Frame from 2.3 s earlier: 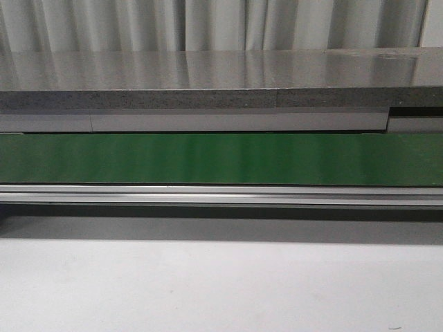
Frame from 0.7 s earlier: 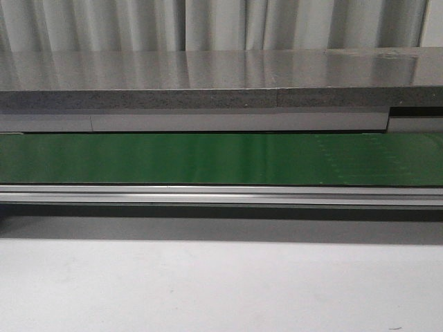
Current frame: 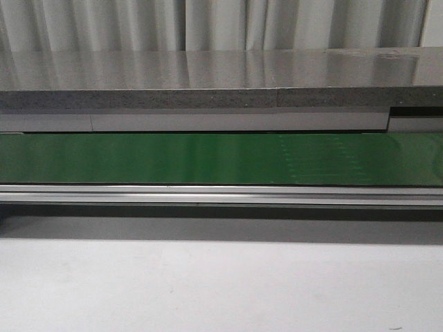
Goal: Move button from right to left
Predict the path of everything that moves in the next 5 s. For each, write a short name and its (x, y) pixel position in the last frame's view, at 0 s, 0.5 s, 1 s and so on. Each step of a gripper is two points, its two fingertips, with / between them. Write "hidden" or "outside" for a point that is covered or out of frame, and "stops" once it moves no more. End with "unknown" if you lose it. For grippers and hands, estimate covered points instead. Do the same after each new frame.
black push button with yellow cap: hidden hidden hidden hidden hidden hidden hidden hidden hidden (428, 146) (406, 146)

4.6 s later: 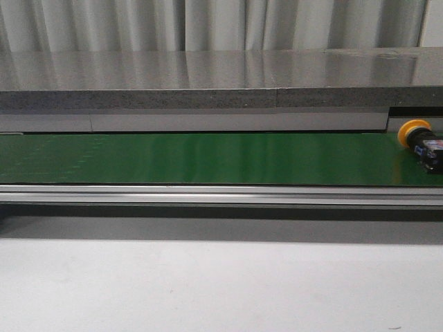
black push button with yellow cap: (428, 146) (400, 146) (365, 146) (336, 146) (306, 146) (276, 146) (248, 146) (217, 146) (187, 146) (159, 146) (130, 146)
black robot gripper: outside outside outside outside outside outside outside outside (0, 39)/(14, 33) (9, 76)/(69, 70) (52, 125)/(125, 119)

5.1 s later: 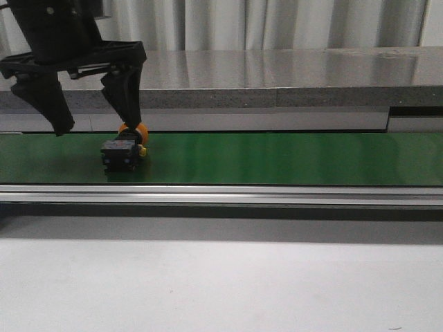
black push button with yellow cap: (125, 146) (96, 146) hidden hidden hidden hidden hidden hidden hidden hidden hidden
black robot gripper: (62, 134)/(134, 129) (74, 163)/(132, 158) outside outside outside outside outside outside outside (0, 46)/(15, 41) outside

